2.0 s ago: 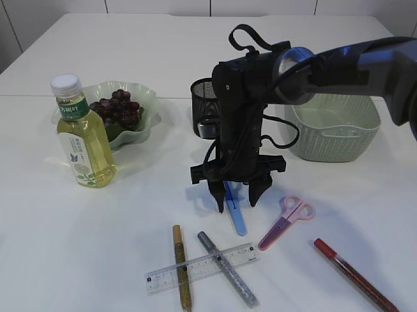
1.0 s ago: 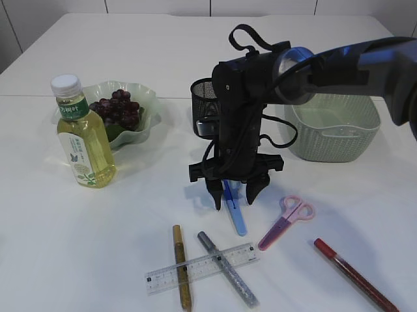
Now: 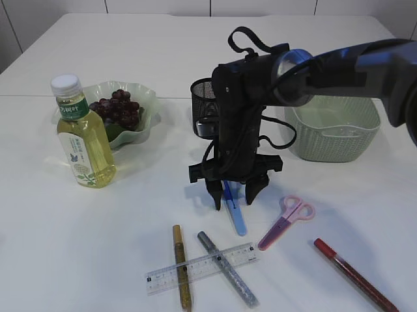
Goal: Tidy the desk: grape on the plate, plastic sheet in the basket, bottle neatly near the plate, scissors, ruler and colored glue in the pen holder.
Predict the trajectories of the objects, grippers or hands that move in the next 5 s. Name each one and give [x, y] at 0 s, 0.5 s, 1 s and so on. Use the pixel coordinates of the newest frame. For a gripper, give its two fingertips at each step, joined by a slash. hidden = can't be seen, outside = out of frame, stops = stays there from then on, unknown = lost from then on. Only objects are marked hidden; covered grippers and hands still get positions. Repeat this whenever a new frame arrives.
blue scissors: [234, 205] [234, 205] [234, 206] [236, 208] [239, 211] [239, 210] [239, 210] [232, 195] [225, 169] [210, 135] [203, 93]
robot's right gripper: [216, 206]/[244, 201] [217, 209]/[245, 204] [225, 208]/[238, 206] [228, 209]/[238, 207] [232, 214]/[242, 211] [231, 213]/[242, 211] [231, 213]/[241, 210] [225, 203]/[235, 201] [220, 188]/[230, 185] [202, 141]/[213, 137] [199, 102]/[210, 97]

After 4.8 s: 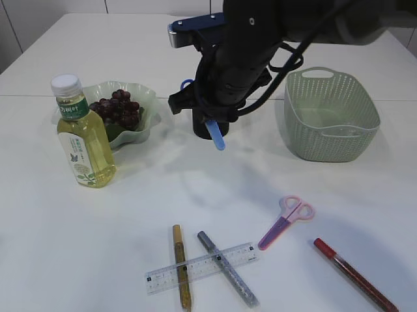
blue scissors: [206, 112] [198, 65] [197, 44] [201, 46] [204, 47] [206, 55] [208, 60] [209, 69] [212, 91] [213, 105] [213, 105]
robot's right gripper: [199, 122]/[209, 119] [190, 71]/[200, 66] [192, 41]/[202, 37] [206, 41]/[216, 38] [203, 40]/[212, 37] [201, 57]/[210, 55] [203, 61]/[211, 59] [205, 69]/[214, 66] [202, 75]/[221, 69] [211, 59]/[231, 55] [244, 73]/[269, 74]

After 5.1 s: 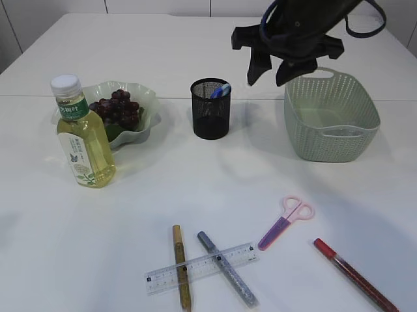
robot's right gripper: [247, 80]/[272, 81] [254, 110]/[281, 112] [229, 128]/[257, 136] [281, 193]/[314, 202] [300, 185]/[333, 194] [284, 198]/[314, 212] [287, 193]/[316, 206] [289, 190]/[317, 202] [280, 209]/[309, 222] [272, 213]/[299, 226] [270, 209]/[297, 222]

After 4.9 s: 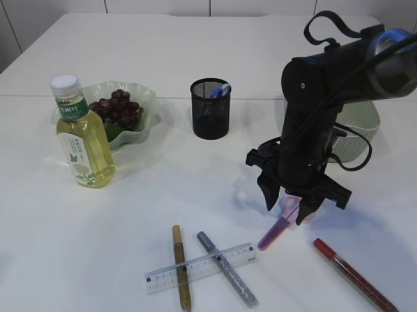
robot's right gripper: [269, 209]/[295, 222] [275, 211]/[297, 221] [273, 223]/[294, 232] [270, 220]/[290, 229] [272, 217]/[292, 226] [272, 223]/[293, 232] [268, 220]/[288, 229] [265, 222]/[285, 231] [268, 227]/[288, 236] [269, 229]/[286, 237] [271, 227]/[283, 232]

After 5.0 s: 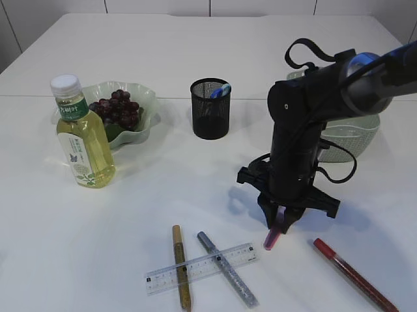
pink scissors: [281, 220] [277, 218] [275, 216] [273, 221] [269, 219] [266, 216] [264, 211] [261, 205] [257, 178] [245, 117] [225, 62]
robot's right gripper: [271, 227]/[283, 232] [268, 225]/[280, 224] [270, 224]/[281, 221] [271, 234]/[282, 231] [262, 226]/[273, 222] [263, 224]/[274, 220] [261, 222]/[272, 218] [258, 215]/[269, 212] [251, 193]/[262, 190] [241, 126]/[252, 123] [222, 81]/[233, 78]

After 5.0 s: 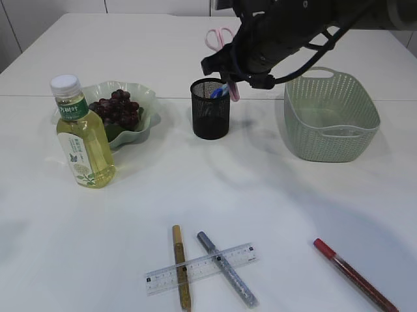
pink scissors: [225, 62] [209, 41] [201, 28] [207, 40] [207, 45] [207, 45] [206, 84] [206, 103] stops
robot's left gripper: outside outside outside outside outside outside outside outside outside outside outside/[19, 80]
robot's right gripper: [222, 81]/[233, 78] [203, 38]/[214, 35] [194, 41]/[204, 37] [202, 51]/[212, 48] [202, 56]/[211, 53] [202, 57]/[211, 54] [198, 59]/[216, 52] [208, 47]/[227, 40] [245, 43]/[270, 42] [271, 89]/[299, 87] [285, 101]/[315, 101]

